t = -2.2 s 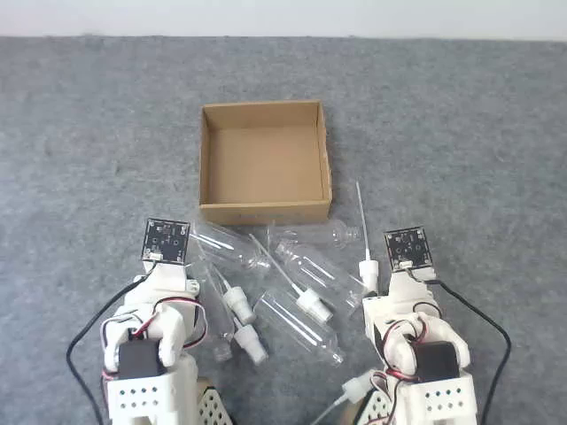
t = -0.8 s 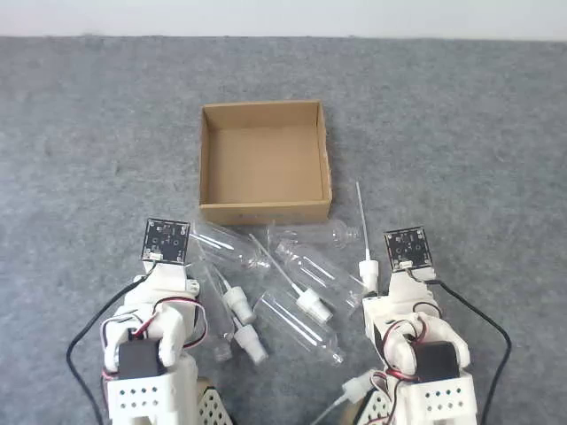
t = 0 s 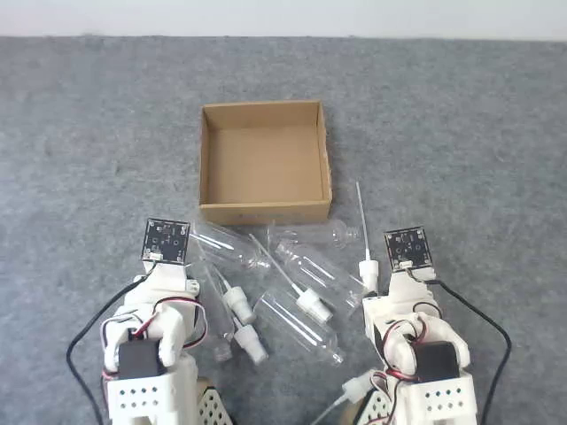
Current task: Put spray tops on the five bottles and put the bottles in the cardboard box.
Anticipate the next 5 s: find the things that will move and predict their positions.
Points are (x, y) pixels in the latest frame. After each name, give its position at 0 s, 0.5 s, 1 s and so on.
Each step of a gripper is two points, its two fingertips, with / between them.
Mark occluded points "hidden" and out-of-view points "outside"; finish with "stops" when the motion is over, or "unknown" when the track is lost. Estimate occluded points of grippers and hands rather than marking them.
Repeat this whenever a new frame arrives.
left gripper: (168, 264)/(174, 264) (168, 264)/(174, 264) (168, 264)/(174, 264) (168, 264)/(174, 264) (168, 264)/(174, 264) (153, 241)/(158, 241) (134, 213)/(138, 213) (111, 210)/(116, 210) (103, 207)/(120, 207) (96, 204)/(125, 203) (111, 207)/(141, 210)

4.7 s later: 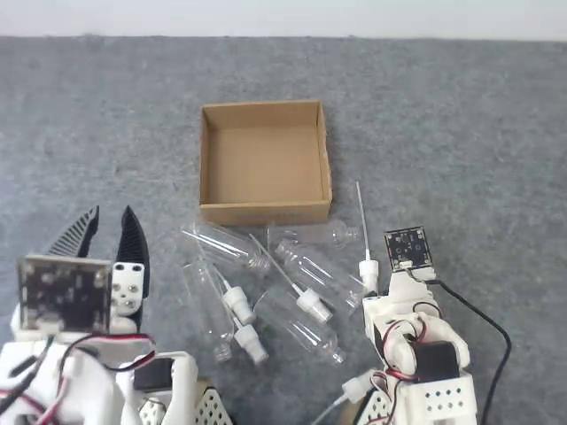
left gripper: (98, 205)/(128, 205) (119, 208)/(149, 213) (149, 223)/(175, 236) (174, 243)/(193, 262) (200, 264)/(211, 288) (221, 280)/(226, 309) (223, 284)/(228, 312) (226, 287)/(229, 314) (226, 288)/(230, 315) (226, 288)/(230, 315) (221, 280)/(221, 310)

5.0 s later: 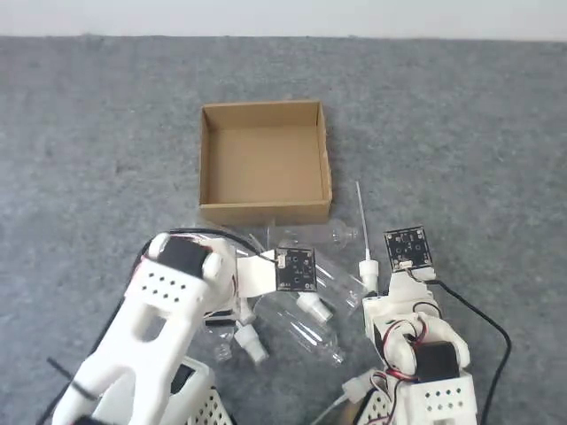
white spray top with tube: (245, 333) (245, 333) (243, 335) (239, 339) stops
clear plastic bottle: (298, 324) (299, 326) (297, 330) (297, 331) (299, 331) (299, 331) (299, 331) (301, 332) (303, 335) (305, 339) (307, 341)
clear plastic bottle: (208, 307) (206, 309) (202, 310) (192, 318) (187, 324) (188, 324) (189, 323) (189, 323) (189, 323) (188, 325) (187, 328)
left gripper: (221, 280)/(221, 310) (233, 280)/(235, 309) (236, 282)/(239, 310) (237, 283)/(241, 311) (234, 280)/(242, 308) (234, 278)/(244, 304) (234, 277)/(245, 304) (233, 279)/(245, 308) (237, 277)/(249, 306) (241, 278)/(251, 304) (243, 280)/(252, 302)

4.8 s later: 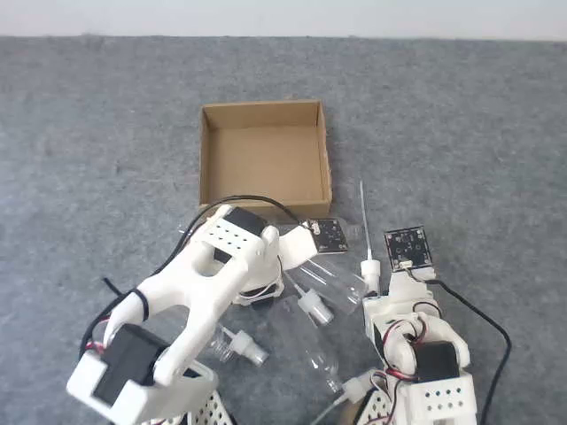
clear plastic bottle: (188, 326) (185, 330) (183, 335) (183, 338) (185, 331) stops
left gripper: (243, 279)/(252, 303) (243, 281)/(251, 301) (243, 283)/(250, 300) (245, 270)/(253, 286) (242, 256)/(251, 272) (216, 243)/(227, 258) (174, 230)/(190, 243) (168, 230)/(184, 242) (162, 229)/(179, 241) (158, 228)/(175, 241) (158, 228)/(175, 241)

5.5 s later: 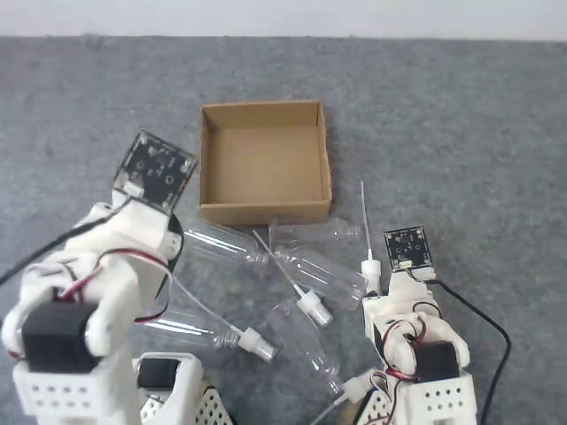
white spray top with tube: hidden hidden hidden hidden hidden (136, 244) (129, 233) (119, 215) (112, 198) (117, 199) (125, 208)
left gripper: (154, 223)/(173, 233) (152, 228)/(172, 236) (157, 229)/(175, 238) (158, 229)/(176, 238) (158, 229)/(176, 238) (134, 226)/(155, 229) (122, 213)/(145, 214) (109, 193)/(135, 194) (98, 176)/(127, 174) (99, 179)/(128, 174) (107, 189)/(134, 183)

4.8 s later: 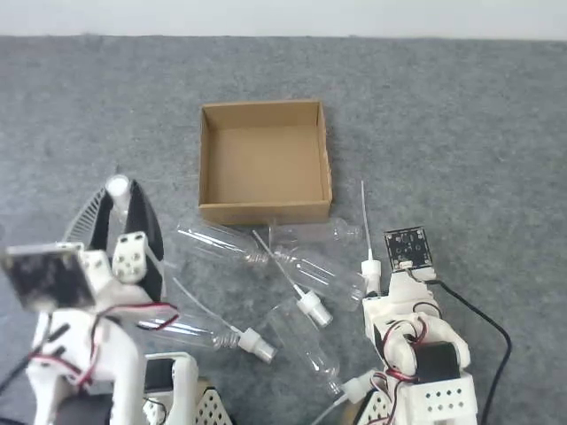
white spray top with tube: (124, 205) (126, 213) (134, 211) stops
white spray top with tube: (305, 297) (305, 297) (305, 297) (305, 297) (305, 297) (305, 297) (304, 298) (302, 301) (298, 305) stops
clear plastic bottle: (307, 341) (307, 341) (307, 341) (307, 341) (307, 341) (307, 341) (306, 341) (303, 343) (299, 346) stops
clear plastic bottle: (322, 276) (322, 276) (322, 276) (322, 276) (322, 276) (322, 276) (322, 276) hidden hidden hidden (330, 254)
left gripper: (106, 185)/(134, 180) (107, 194)/(134, 189) (117, 191)/(143, 186) stops
right gripper: (392, 274)/(397, 274) (392, 274)/(397, 274) (399, 264)/(406, 264) (403, 230)/(415, 229) (372, 233)/(388, 226) (338, 261)/(359, 246) (314, 279)/(339, 256) (308, 285)/(331, 259) (309, 286)/(329, 262) (311, 284)/(330, 262) (319, 272)/(339, 251)

